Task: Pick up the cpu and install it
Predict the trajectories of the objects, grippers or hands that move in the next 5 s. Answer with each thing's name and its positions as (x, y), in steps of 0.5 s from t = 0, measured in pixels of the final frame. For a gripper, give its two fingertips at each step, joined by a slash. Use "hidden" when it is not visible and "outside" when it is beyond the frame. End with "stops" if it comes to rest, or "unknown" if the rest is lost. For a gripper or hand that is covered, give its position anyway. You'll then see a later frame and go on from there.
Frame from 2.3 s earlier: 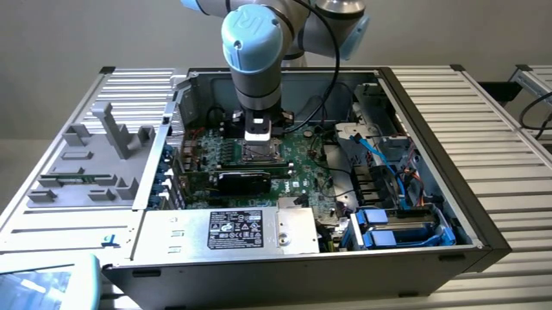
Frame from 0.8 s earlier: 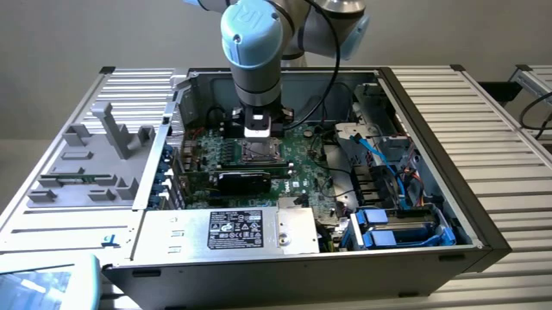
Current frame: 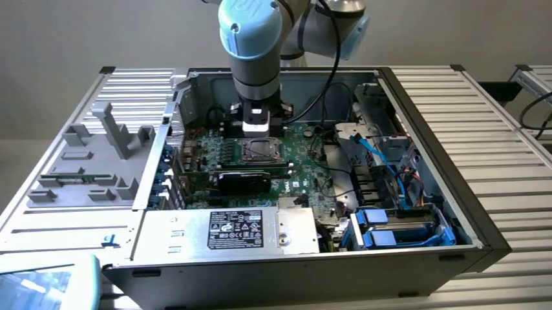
gripper: (263, 128)/(264, 128) (263, 126)/(264, 126) (262, 125)/(263, 125) (262, 125)/(263, 125) (262, 123)/(263, 123) (262, 120)/(263, 120) (262, 118)/(263, 118) (262, 115)/(263, 115) stops

